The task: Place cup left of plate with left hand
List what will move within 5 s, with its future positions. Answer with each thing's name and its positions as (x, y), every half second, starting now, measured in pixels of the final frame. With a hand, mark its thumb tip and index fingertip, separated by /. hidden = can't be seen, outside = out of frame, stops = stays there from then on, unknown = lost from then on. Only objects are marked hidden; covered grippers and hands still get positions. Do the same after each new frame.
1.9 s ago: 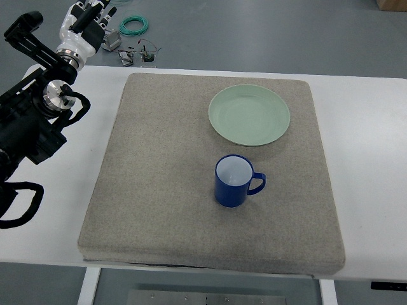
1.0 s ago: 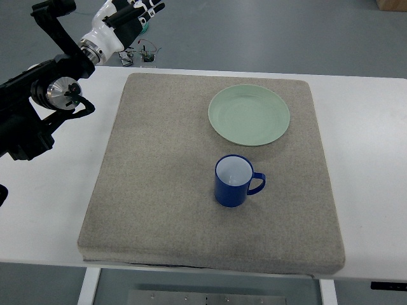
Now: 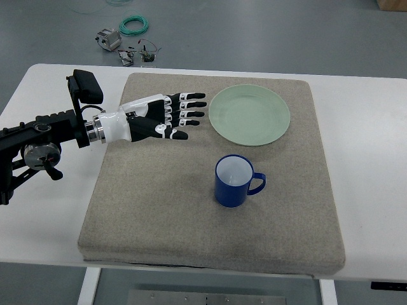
blue mug: (238, 180) (238, 180) (238, 180) (238, 180) (238, 180) (238, 180) (238, 180) (238, 184) (238, 186) (216, 157) (189, 121)
black and white robot hand: (188, 137)/(205, 95) (182, 157)/(201, 116) (191, 171)/(212, 129) (207, 179)/(230, 136) (216, 185)/(240, 142) (224, 193)/(249, 149) (230, 197)/(256, 154) (233, 200)/(258, 166) (237, 196)/(258, 171) (220, 164)/(231, 140) (197, 125)/(196, 101)

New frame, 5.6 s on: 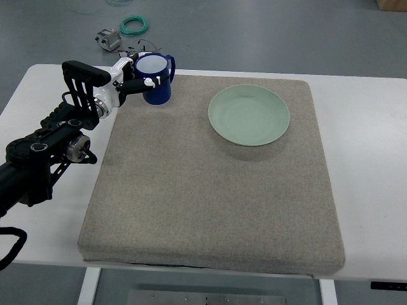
blue mug: (155, 78) (154, 90) (151, 95) stops
black and white robot hand: (169, 77)/(155, 53) (168, 88)/(155, 64) (165, 93)/(153, 70) (168, 95)/(152, 67) (167, 95)/(148, 62) (152, 83)/(129, 47) (128, 44)/(102, 15) (105, 1)/(78, 0) (95, 1)/(80, 0) (91, 1)/(78, 0) (87, 1)/(76, 0)

